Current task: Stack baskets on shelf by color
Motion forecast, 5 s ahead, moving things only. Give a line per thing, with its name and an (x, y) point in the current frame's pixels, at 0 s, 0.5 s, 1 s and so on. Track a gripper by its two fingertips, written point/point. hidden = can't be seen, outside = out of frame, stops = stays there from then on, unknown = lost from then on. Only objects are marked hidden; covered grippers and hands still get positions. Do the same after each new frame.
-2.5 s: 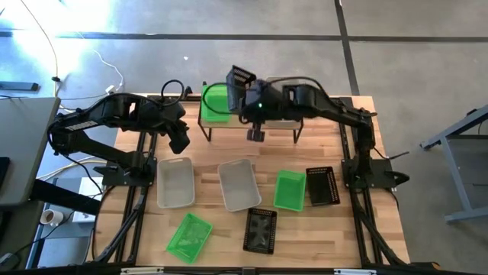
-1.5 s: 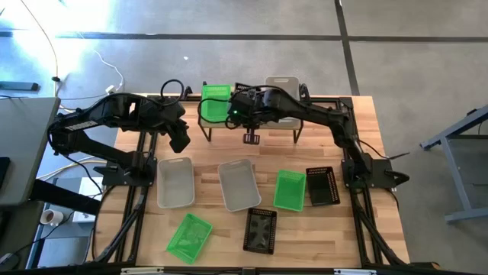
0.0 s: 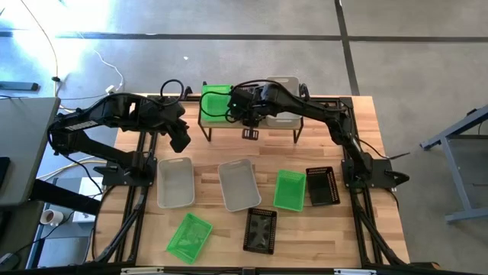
gray plastic basket: (175, 183) (175, 183) (175, 183) (175, 183) (175, 183) (175, 183) (175, 183) (175, 183) (177, 183) (185, 184) (188, 178)
robot's left gripper: (186, 124)/(188, 127) (186, 125)/(188, 128) (186, 127)/(188, 130) (181, 150)/(183, 153) (171, 179)/(171, 182) (158, 189)/(161, 193) (154, 186)/(160, 188) (156, 186)/(163, 186) (161, 189)/(167, 189) (168, 188)/(169, 188) (172, 182)/(172, 182)
robot's right gripper: (247, 120)/(248, 116) (241, 122)/(242, 119) (241, 129)/(242, 126) (244, 147)/(246, 144) (244, 158)/(246, 154) (237, 168)/(239, 164) (238, 169)/(239, 165) (238, 169)/(239, 165) (238, 169)/(239, 165) (239, 173)/(239, 168) (229, 188)/(227, 184)

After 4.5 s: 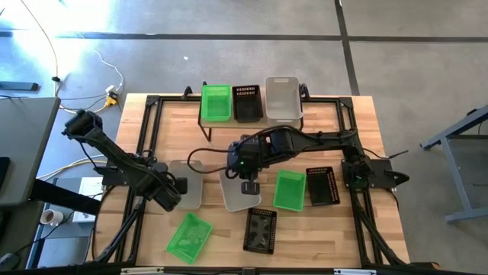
gray plastic basket: (185, 184) (188, 178) (194, 173) (207, 167) (211, 166) (214, 165) (217, 165) (220, 163) (227, 162) (228, 161) (229, 159)
robot's left gripper: (168, 188)/(169, 188) (172, 182)/(172, 182) (177, 176)/(177, 176) (191, 170)/(191, 170) (191, 167)/(191, 167) (193, 168)/(193, 168) (200, 170)/(200, 170) (203, 167)/(203, 167) (210, 165)/(210, 165) (211, 161)/(211, 161) (209, 161)/(214, 162)
robot's right gripper: (239, 173)/(239, 168) (229, 188)/(227, 184) (219, 199)/(217, 194) (221, 201)/(217, 192) (223, 199)/(219, 190) (225, 208)/(221, 200) (222, 197)/(219, 188) (224, 202)/(220, 193) (226, 191)/(223, 182) (228, 187)/(228, 186) (227, 185)/(227, 185)

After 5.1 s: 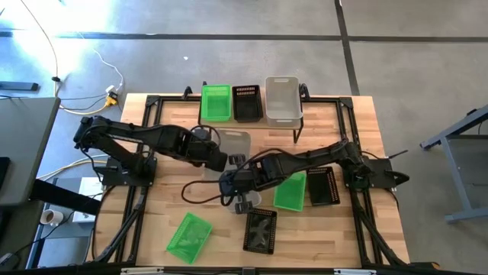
gray plastic basket: (230, 159) (233, 160) (240, 148) (256, 122) (277, 92) (288, 82) (286, 88) (284, 91) stops
robot's left gripper: (209, 159)/(214, 161) (205, 148)/(210, 151) (198, 143)/(202, 147) (198, 141)/(201, 146) (197, 129)/(201, 134) (194, 118)/(198, 122) (191, 112)/(196, 115) (191, 112)/(196, 115) (191, 112)/(196, 115) (191, 112)/(196, 115) (193, 117)/(198, 120)
robot's right gripper: (228, 185)/(228, 185) (235, 190)/(235, 190) (236, 180)/(236, 180) (255, 153)/(255, 153) (278, 121)/(278, 121) (290, 109)/(290, 109) (290, 112)/(290, 112) (289, 114)/(289, 114) (290, 112)/(290, 112) (291, 114)/(291, 108) (294, 117)/(295, 111)

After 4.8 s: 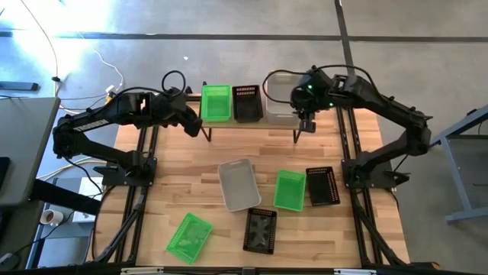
robot's left gripper: (191, 112)/(196, 115) (197, 125)/(200, 129) (218, 148)/(220, 154) (230, 188)/(230, 195) (244, 216)/(243, 223) (249, 228)/(248, 235) (248, 238)/(247, 245) (247, 240)/(246, 247) (243, 233)/(246, 238) (242, 228)/(246, 232) (245, 228)/(249, 232)
robot's right gripper: (293, 113)/(294, 107) (291, 128)/(293, 122) (288, 145)/(292, 140) (288, 147)/(292, 143) (289, 144)/(293, 140) (290, 144)/(294, 140) (290, 142)/(295, 138) (287, 145)/(291, 141) (286, 150)/(291, 145) stops

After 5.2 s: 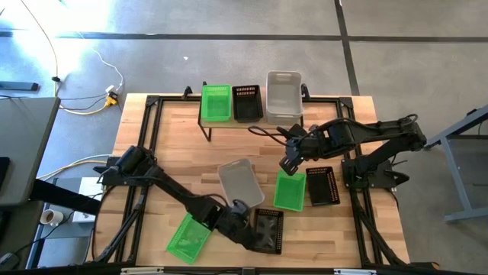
black plastic basket: (268, 231) (268, 231) (265, 233) (262, 240) (264, 235) (263, 189) (253, 129) (242, 89) (239, 83) (239, 82) (247, 95)
robot's left gripper: (250, 229)/(254, 232) (251, 228)/(255, 231) (251, 230)/(255, 234) (251, 235)/(251, 236) (256, 229)/(256, 229) (251, 181)/(251, 182) (243, 122)/(243, 122) (223, 80)/(223, 80) (218, 65)/(218, 65) (228, 87)/(228, 87) (233, 98)/(233, 98)
robot's right gripper: (287, 152)/(291, 148) (287, 152)/(291, 148) (287, 152)/(291, 148) (287, 152)/(291, 148) (288, 162)/(291, 156) (292, 149)/(297, 144) (294, 141)/(299, 136) (296, 123)/(301, 119) (297, 119)/(303, 115) stops

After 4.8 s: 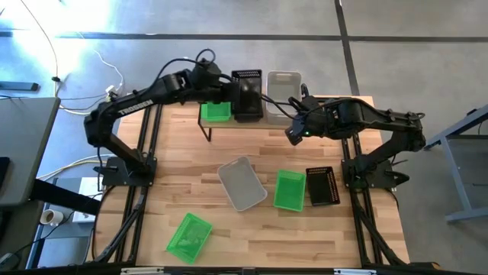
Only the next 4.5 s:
robot's left gripper: (233, 95)/(234, 95) (234, 101)/(234, 101) (233, 99)/(234, 99) (235, 96)/(237, 96) (234, 95)/(236, 94) (231, 88)/(233, 88) (236, 89)/(239, 89) (237, 95)/(239, 95) (238, 93)/(240, 93) (230, 105)/(232, 106)
robot's right gripper: (297, 119)/(303, 115) (299, 119)/(304, 115) (299, 119)/(304, 116) (301, 120)/(306, 116) (302, 121)/(308, 117) (302, 124)/(307, 120) (302, 124)/(307, 120) (302, 124)/(307, 120) (302, 124)/(307, 120) (301, 144)/(305, 139)

